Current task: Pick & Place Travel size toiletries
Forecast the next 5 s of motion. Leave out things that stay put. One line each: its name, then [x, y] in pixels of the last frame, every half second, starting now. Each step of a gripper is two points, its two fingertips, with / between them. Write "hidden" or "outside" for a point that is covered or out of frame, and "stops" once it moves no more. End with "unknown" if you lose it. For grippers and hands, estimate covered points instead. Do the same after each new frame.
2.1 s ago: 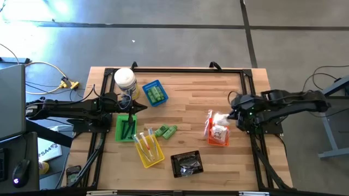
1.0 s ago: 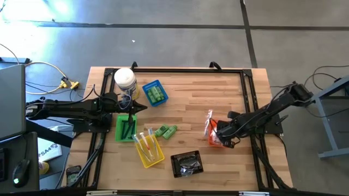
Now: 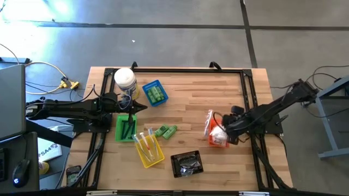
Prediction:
robot's left gripper: [148, 107]/[148, 107] [148, 107]/[148, 107] [148, 107]/[148, 107] [148, 107]/[148, 107] [148, 107]/[148, 107] [148, 107]/[148, 107] [148, 105]/[148, 105] [155, 98]/[155, 98] [167, 111]/[167, 114] [172, 120]/[173, 131] [171, 125]/[172, 136]
robot's right gripper: [226, 131]/[227, 124] [219, 127]/[219, 127] [219, 135]/[219, 135] [218, 137]/[218, 137] [226, 117]/[226, 116] [237, 109]/[237, 109] [227, 114]/[227, 114] [229, 109]/[229, 109] [227, 111]/[227, 111] stops

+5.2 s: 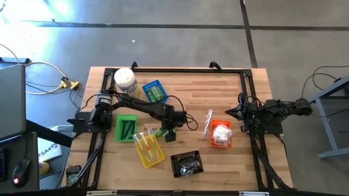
small green bottle: [170, 132] [169, 131] [173, 128] [180, 117] [166, 100] [144, 103] [143, 99] [153, 90] [157, 93] [156, 95] [154, 95]
robot's left gripper: [172, 127]/[173, 138] [172, 127]/[172, 135] [175, 128]/[175, 133] [189, 118]/[188, 124] [175, 98]/[174, 104] [145, 98]/[146, 104] [140, 97]/[141, 103] [159, 83]/[158, 89] [163, 81]/[161, 86] [162, 89]/[158, 94] [160, 92]/[157, 96]

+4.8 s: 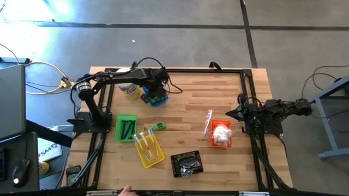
robot's left gripper: [161, 91]/[158, 95] [160, 92]/[156, 96] [161, 91]/[155, 97] [161, 84]/[156, 91] [150, 94]/[148, 105] [143, 98]/[143, 100] [144, 101]/[144, 101] [146, 102]/[146, 102] [147, 102]/[147, 102] stops
robot's right gripper: [226, 114]/[226, 114] [227, 114]/[227, 114] [226, 114]/[226, 114] [226, 114]/[226, 114] [226, 113]/[226, 113] [226, 108]/[226, 108] [227, 101]/[227, 101] [217, 100]/[217, 100] [203, 105]/[203, 105] [205, 125]/[202, 120] [206, 132]/[202, 126]

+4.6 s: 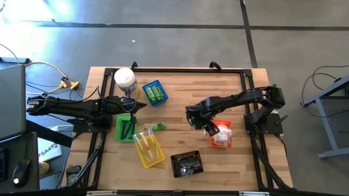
toothbrush in clear wrapper: [208, 123] [208, 123] [208, 123] [208, 123] [208, 123] [208, 123] [207, 123] [206, 123] [202, 120] [195, 116] [177, 100]
robot's right gripper: [205, 128]/[202, 122] [206, 133]/[202, 126] [198, 123]/[197, 116] [209, 109]/[207, 102] [213, 112]/[209, 107] [212, 114]/[207, 109] [211, 117]/[205, 113] [207, 120]/[202, 115] [202, 116]/[200, 114] [198, 115]/[197, 114] [180, 104]/[180, 103]

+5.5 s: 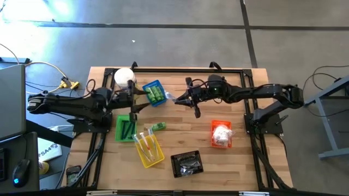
toothbrush in clear wrapper: [177, 100] [177, 100] [177, 99] [176, 99] [162, 102] [146, 112] [148, 128] [144, 128] [145, 130] [146, 132] [149, 137]
robot's left gripper: [150, 93]/[151, 102] [173, 86]/[175, 103] [177, 86]/[178, 98] [177, 97]/[177, 98] [164, 91]/[164, 92] [148, 108]/[148, 109] [149, 121]/[148, 122] [149, 129]/[148, 130] [150, 135]/[149, 136] [149, 134]/[148, 134] [150, 139]/[150, 139]
robot's right gripper: [176, 102]/[175, 101] [175, 101]/[175, 99] [175, 100]/[174, 98] [175, 99]/[174, 98] [177, 101]/[176, 91] [198, 96]/[197, 94] [211, 95]/[211, 95] [220, 95]/[220, 95] stops

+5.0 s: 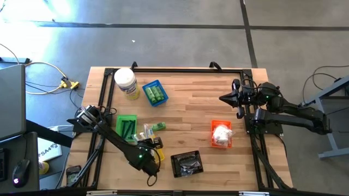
toothbrush in clear wrapper: [149, 137] [149, 139] [149, 141] [148, 143] stops
robot's left gripper: [150, 139]/[150, 139] [152, 144]/[150, 144] [154, 143]/[148, 146] [149, 136]/[142, 141] [141, 123]/[141, 124] [133, 111]/[133, 111] [135, 109]/[135, 109] [133, 104]/[133, 104] [135, 106]/[135, 106] [134, 103]/[134, 103] [134, 103]/[134, 103]
robot's right gripper: [220, 98]/[220, 98] [220, 98]/[220, 98] [220, 98]/[220, 98] [219, 100]/[219, 100] [219, 101]/[219, 100] [218, 102]/[218, 102] [206, 102]/[206, 102] [212, 98]/[212, 98] [214, 95]/[214, 95] [206, 94]/[206, 94] [181, 102]/[181, 102]

